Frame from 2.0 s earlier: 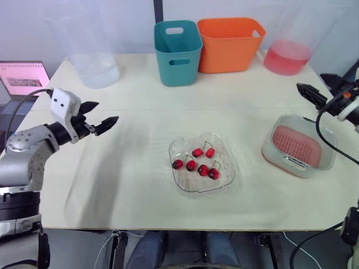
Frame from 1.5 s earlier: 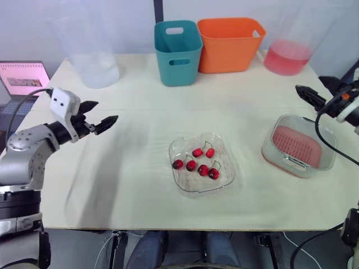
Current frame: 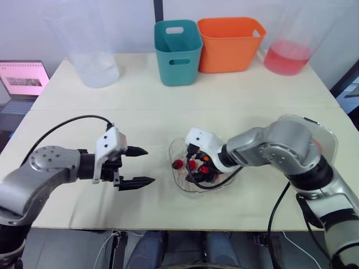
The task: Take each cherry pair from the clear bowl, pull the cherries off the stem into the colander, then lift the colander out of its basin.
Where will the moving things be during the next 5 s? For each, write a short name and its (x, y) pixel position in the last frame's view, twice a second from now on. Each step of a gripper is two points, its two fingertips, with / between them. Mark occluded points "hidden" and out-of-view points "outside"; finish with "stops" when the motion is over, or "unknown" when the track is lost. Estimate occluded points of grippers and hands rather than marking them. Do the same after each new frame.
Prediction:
dark red cherry: (191, 166) (191, 166) (193, 154) (191, 126) (184, 104) (184, 104) (185, 103) (188, 102) (189, 103) (190, 105) (196, 124)
dark red cherry: (178, 164) (178, 164) (178, 156) (175, 134) (168, 112) (168, 112) (168, 109) (170, 107) (173, 107) (175, 108) (175, 94)
green forked cherry stem: (187, 158) (187, 158) (187, 147) (183, 117) (177, 92) (177, 92) (179, 91) (182, 90) (185, 90) (187, 90) (186, 78)
left gripper: (148, 153)/(155, 179) (149, 153)/(156, 179) (148, 135)/(157, 160) (155, 101)/(164, 121) (174, 83)/(180, 96) (182, 82)/(184, 91) (184, 83)/(185, 85) (188, 82)/(189, 84) (192, 82)/(193, 84) (194, 82)/(196, 85) (194, 63)/(195, 65)
right gripper: (194, 157)/(186, 178) (194, 159)/(185, 178) (192, 149)/(189, 158) (189, 120)/(187, 131) (184, 98)/(181, 110) (184, 98)/(181, 110) (185, 97)/(180, 110) (190, 97)/(178, 111) (191, 98)/(179, 108) (190, 99)/(182, 104) (195, 118)/(187, 124)

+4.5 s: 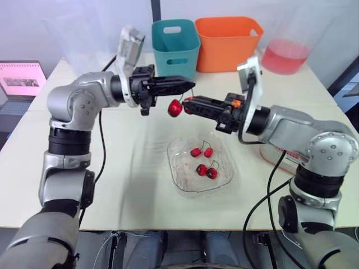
dark red cherry: (190, 105) (196, 124) (270, 111) (293, 137) (282, 144) hidden hidden hidden hidden hidden hidden
dark red cherry: (175, 108) (175, 94) (176, 110) (178, 114) (178, 110) (181, 106) (182, 105) (183, 105) (184, 106) (185, 107) (188, 110)
green forked cherry stem: (187, 90) (186, 78) (186, 96) (188, 101) (189, 97) (192, 93) (193, 93) (193, 92) (193, 92) stops
left gripper: (194, 82)/(196, 85) (194, 63)/(195, 65) (194, 86)/(196, 88) (196, 91)/(198, 94) (196, 86)/(198, 88) (200, 80)/(201, 83) (200, 80)/(202, 82) (201, 79)/(202, 81) (201, 80)/(202, 82) stops
right gripper: (190, 99)/(182, 104) (195, 118)/(187, 124) (270, 106)/(260, 111) (303, 124)/(290, 130) (258, 106)/(243, 117) (185, 101)/(174, 112) (173, 102)/(163, 109) (173, 105)/(166, 110) (175, 106)/(168, 110) (177, 106)/(170, 110) (180, 108)/(174, 112)

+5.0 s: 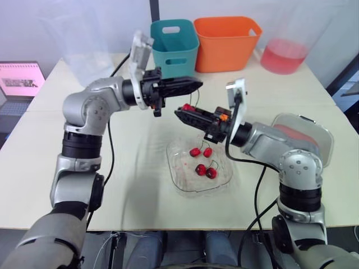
dark red cherry: (188, 110) (184, 134) (300, 121) (300, 128) (300, 135) (300, 141) hidden hidden hidden hidden (298, 141)
green forked cherry stem: (195, 95) (192, 86) (183, 104) (165, 119) (146, 133) (130, 145) (129, 147) stops
left gripper: (202, 82)/(203, 84) (203, 68)/(205, 71) (194, 92)/(195, 94) (170, 107)/(172, 109) (147, 122)/(149, 123) (123, 130)/(127, 133) (109, 119)/(119, 129) (141, 125)/(150, 146) (159, 138)/(165, 167) stops
right gripper: (180, 108)/(174, 112) (177, 132)/(172, 137) (294, 117)/(286, 123) (247, 120)/(238, 133) (199, 122)/(189, 144) (168, 123)/(157, 149) (203, 120)/(191, 141) (221, 131)/(208, 149) (203, 141)/(189, 158) (204, 146)/(191, 158) (200, 148)/(192, 155)

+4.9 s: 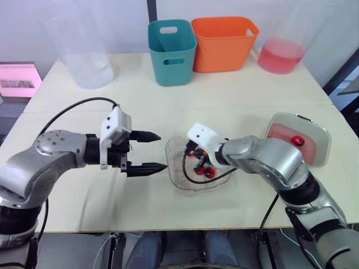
bright red cherry: (205, 153) hidden hidden hidden (188, 154) (188, 155) (192, 150) (201, 138) (205, 122) (202, 109) (201, 109)
bright red cherry: (190, 152) (191, 151) (191, 154) (186, 158) (181, 161) (178, 163) (182, 158) (192, 148) (195, 133) (192, 120) (190, 119)
green forked cherry stem: hidden hidden hidden hidden (180, 150) (180, 150) (184, 146) (194, 134) (198, 118) (196, 104) (195, 104)
left gripper: (162, 138)/(168, 166) (159, 139)/(166, 166) (159, 139)/(166, 165) (155, 139)/(161, 166) (151, 140)/(157, 167) (148, 141)/(152, 169) (148, 135)/(152, 162) (153, 115)/(159, 141) (168, 99)/(177, 122) (188, 92)/(200, 112) (193, 93)/(201, 107)
right gripper: (200, 148)/(194, 155) (198, 147)/(185, 157) (196, 152)/(186, 162) (198, 149)/(187, 161) (200, 145)/(189, 160) (196, 146)/(186, 162) (194, 143)/(187, 158) (203, 131)/(197, 142) (207, 117)/(201, 125) (205, 104)/(198, 113) (204, 104)/(197, 112)

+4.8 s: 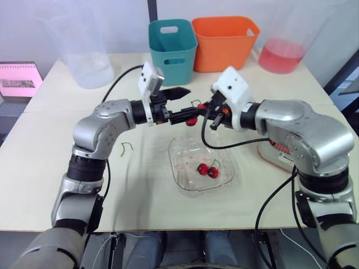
bright red cherry: (202, 109) (200, 108) (196, 108) (197, 106) (201, 104) (203, 111) (230, 117) (273, 124) (295, 136) (291, 139) hidden
bright red cherry: (191, 120) (188, 118) (182, 115) (181, 113) (185, 112) (184, 112) (181, 111) (180, 113) (181, 116) (180, 112) (183, 107)
green forked cherry stem: (195, 104) (194, 103) (190, 101) (190, 99) (195, 96) (195, 99) (192, 100) (190, 103) (191, 106) (191, 101) (193, 95)
left gripper: (191, 91)/(202, 110) (194, 95)/(199, 102) (193, 95)/(195, 97) (194, 92)/(196, 95) (199, 90)/(200, 93) (200, 90)/(202, 93) (199, 89)/(200, 92) (197, 92)/(199, 95) (198, 97)/(200, 99) (198, 91)/(199, 93) (200, 85)/(202, 87)
right gripper: (205, 104)/(198, 112) (203, 103)/(196, 112) (207, 100)/(196, 115) (207, 99)/(195, 114) (201, 100)/(192, 108) (203, 106)/(195, 115) (231, 112)/(222, 119) (274, 118)/(263, 125) (288, 116)/(275, 126) (250, 101)/(234, 112) (192, 102)/(177, 111)

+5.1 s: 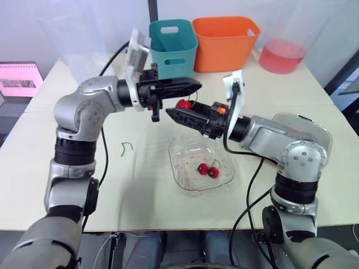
bright red cherry: (183, 106) (185, 114) (187, 121) (211, 127) (295, 128) (288, 142) hidden (293, 138) hidden hidden hidden
green forked cherry stem: (194, 94) (192, 95) (190, 95) (189, 98) (186, 108) (174, 112) (131, 140) (119, 149) hidden hidden hidden
left gripper: (200, 83)/(202, 86) (200, 82)/(202, 85) (200, 81)/(202, 83) (199, 83)/(201, 85) (197, 95)/(198, 97) (184, 100)/(186, 102) (136, 129)/(138, 130) (121, 142)/(125, 147) (137, 144)/(138, 161) (153, 146)/(152, 175) (160, 152)/(158, 183)
right gripper: (181, 102)/(165, 110) (182, 110)/(170, 117) (183, 118)/(174, 124) (206, 123)/(198, 128) (296, 116)/(283, 125) (285, 119)/(267, 131) (201, 133)/(192, 157) (175, 138)/(170, 167) (188, 140)/(186, 169) (201, 141)/(202, 171) (204, 156)/(204, 177)

